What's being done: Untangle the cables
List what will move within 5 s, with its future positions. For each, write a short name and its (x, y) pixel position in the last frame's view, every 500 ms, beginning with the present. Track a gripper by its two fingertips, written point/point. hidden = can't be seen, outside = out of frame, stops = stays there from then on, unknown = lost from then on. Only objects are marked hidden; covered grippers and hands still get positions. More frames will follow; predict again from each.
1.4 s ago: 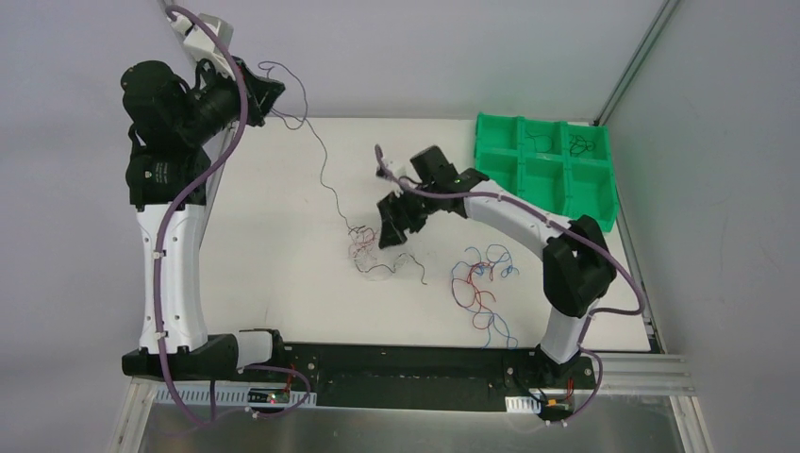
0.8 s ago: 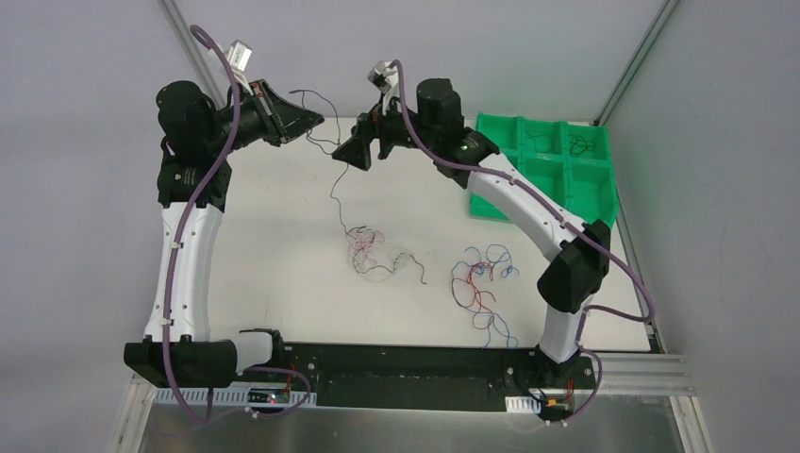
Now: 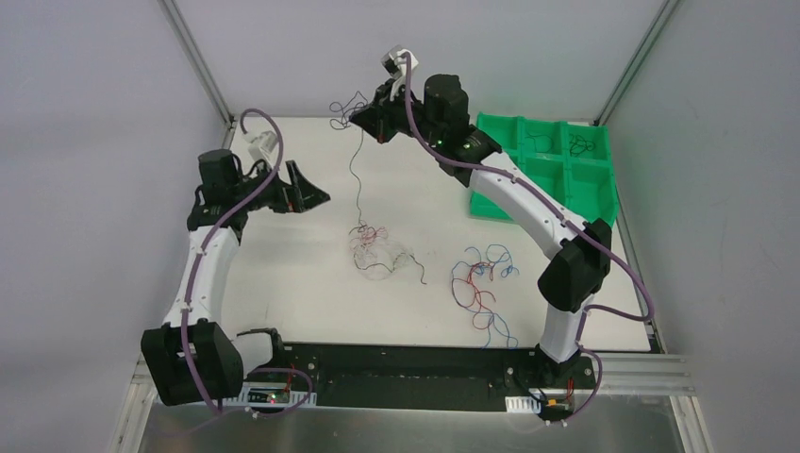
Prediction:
dark purple cable: (352, 145) (391, 119) (429, 93) (468, 67) (524, 36) (537, 48) (548, 75) (558, 79) (572, 77) (559, 103) (546, 129)
pink, white and brown cable tangle: (380, 255) (378, 250) (376, 245) (374, 240) (340, 255) stops
robot's left gripper: (308, 193)/(329, 194) (361, 235)/(371, 235) (350, 257)/(351, 256) (338, 262)/(339, 262) (310, 262)/(311, 262) (302, 254)/(324, 244) (298, 246)/(324, 239) stops
robot's right gripper: (350, 118)/(350, 118) (353, 98)/(353, 98) (409, 35)/(409, 35) (488, 26)/(488, 26) outside (560, 13)/(560, 13) (570, 53)/(570, 53) (567, 74)/(567, 74) (586, 58)/(586, 58) (555, 119)/(555, 119) (535, 149)/(536, 149)

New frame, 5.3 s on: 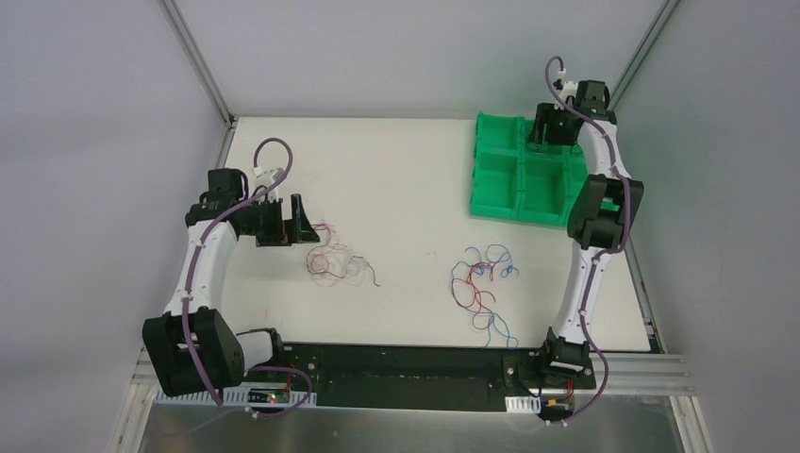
red cable: (475, 290) (475, 290) (475, 290) (475, 290) (475, 290) (475, 271) (454, 243) (422, 230) (382, 255) (382, 260) (382, 262)
blue cable: (492, 263) (492, 263) (493, 263) (493, 264) (494, 264) (476, 230) (455, 190) (452, 137) (495, 47) (505, 79) (506, 104)
blue cable: (485, 315) (485, 315) (485, 315) (485, 315) (485, 315) (486, 302) (458, 271) (420, 244) (380, 238) (387, 236) (391, 235)
robot's left gripper: (291, 240)/(319, 238) (310, 232)/(324, 237) (317, 228)/(330, 233) (343, 231)/(354, 246) (371, 234)/(379, 256) (419, 231)/(426, 261) (436, 190)/(453, 217) (420, 211)/(425, 218) (377, 265)/(379, 266) (372, 262)/(376, 267) (370, 247)/(385, 265)
robot's right gripper: (529, 140)/(548, 141) (527, 120)/(559, 116) (454, 228)/(474, 226) (486, 248)/(504, 241) (501, 267)/(507, 264) (479, 216)/(479, 216) (454, 163)/(454, 163) (446, 116)/(446, 116) (502, 27)/(502, 27) (511, 67)/(511, 67) (508, 94)/(508, 94)

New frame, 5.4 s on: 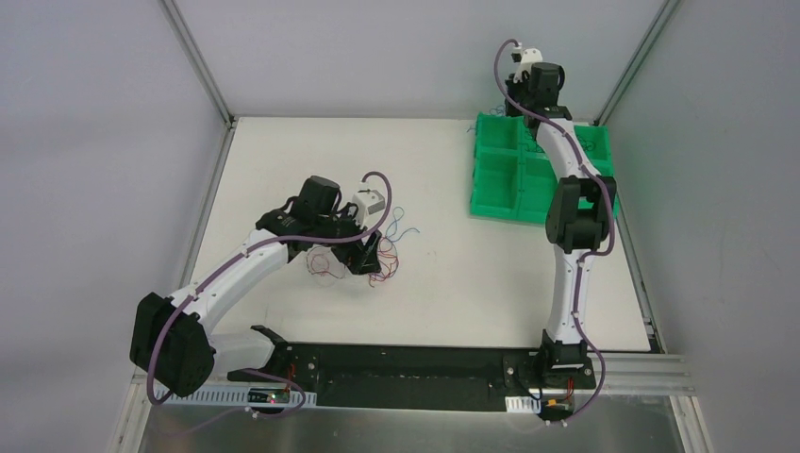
red cable: (381, 262) (381, 262) (381, 262) (381, 262) (381, 262) (381, 262) (381, 262) (379, 266) (378, 266) (363, 273) (353, 278)
blue cable: (492, 115) (508, 105) (509, 106) (503, 120) (499, 134) stops
blue cable: (391, 235) (391, 235) (391, 235) (391, 235) (391, 235) (391, 235) (390, 236) (388, 235) (391, 223) (453, 120) (493, 63)
robot's left gripper: (364, 249)/(380, 268) (363, 250)/(379, 269) (363, 249)/(379, 268) (363, 247)/(380, 266) (356, 237)/(375, 254) (351, 227)/(369, 227) (338, 225)/(356, 220) (364, 242)/(381, 238) (381, 242)/(382, 242) (357, 252)/(357, 252) (344, 260)/(345, 260)
robot's right gripper: (507, 101)/(507, 101) (526, 84)/(526, 84) (515, 87)/(515, 87) (506, 104)/(506, 104) (492, 122)/(510, 121) (430, 179)/(449, 165) (388, 221)/(403, 211) (396, 224)/(396, 224) (404, 205)/(404, 205) (462, 105)/(462, 105) (526, 20)/(526, 20)

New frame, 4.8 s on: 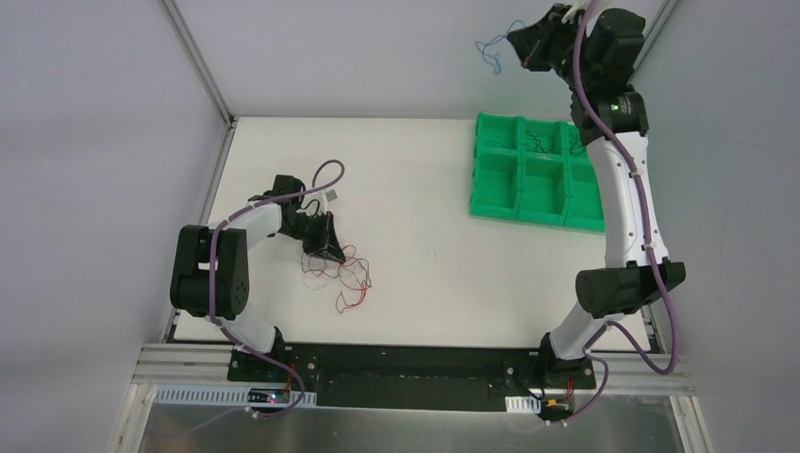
blue cable: (496, 48) (486, 93) (505, 61) (506, 75) (516, 50) (516, 42) (515, 54) (513, 71) (510, 90) (506, 112) (499, 130)
robot's right gripper: (510, 35)/(510, 35) (521, 43)/(521, 43) (529, 40)/(529, 40) (531, 46)/(531, 46) (547, 17)/(547, 17) outside (546, 16)/(546, 16) (542, 42)/(542, 42) (540, 47)/(540, 47) (522, 92)/(522, 92) (493, 128)/(495, 128)

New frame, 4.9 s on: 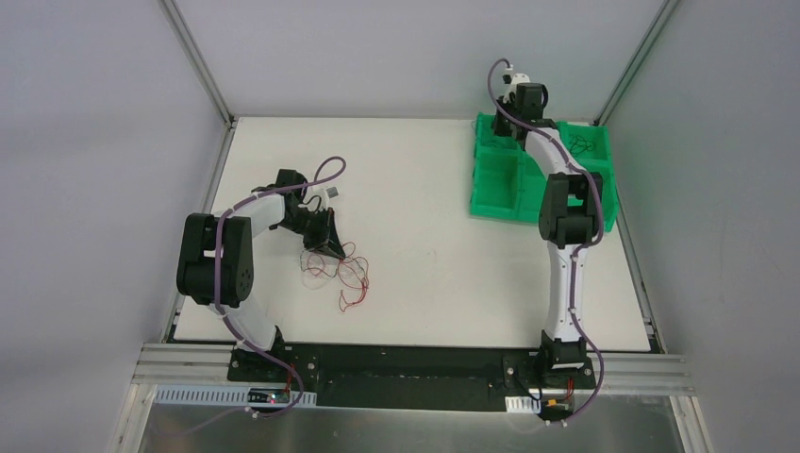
red cable: (354, 275) (379, 260) (397, 227) (408, 206) (423, 188) (422, 189) (422, 188) (439, 189) (527, 188) (596, 167) (621, 142)
robot's left gripper: (344, 256)/(345, 255) (378, 235)/(379, 235) (395, 199)/(395, 199) (402, 181)/(402, 180) (413, 167)/(413, 166) (415, 164)/(415, 164) (425, 170)/(425, 170) (425, 175)/(426, 175) (378, 164)/(395, 168) (373, 181)/(392, 185) (370, 185)/(390, 190)
robot's right gripper: (495, 125)/(495, 125) (484, 121)/(512, 121) (415, 196)/(432, 186) (404, 206)/(405, 206) (427, 183)/(427, 183) (435, 185)/(461, 162) (430, 191)/(441, 176) (447, 179)/(447, 179) (540, 170)/(540, 170) (621, 135)/(621, 135) (641, 121)/(641, 121)

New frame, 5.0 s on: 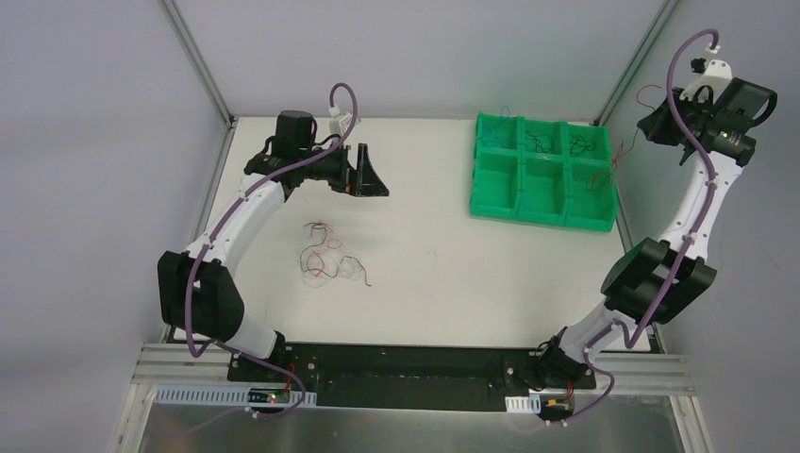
pink, white and brown cable tangle: (329, 258) (329, 258) (329, 258) (329, 258) (331, 258) (347, 257) (374, 257) (388, 257) (388, 257) (388, 256) (389, 244)
red cable: (621, 145) (602, 173) (585, 198) stops
robot's left gripper: (370, 185)/(390, 191) (361, 193)/(381, 198) (347, 200)/(369, 203) (343, 204)/(366, 206) (290, 225)/(318, 222) (354, 257)/(356, 256) (345, 237)/(356, 231) (350, 241)/(358, 235) (348, 242)/(358, 235) (346, 251)/(361, 240) (373, 257)/(375, 256)
robot's right gripper: (641, 123)/(641, 123) (607, 164)/(607, 164) (578, 197)/(578, 197) (579, 199)/(591, 200) (585, 167)/(618, 169) (505, 190)/(530, 190) (467, 220)/(486, 217) (411, 233)/(423, 226) (396, 231)/(405, 225) (395, 225)/(395, 225) (393, 202)/(393, 202)

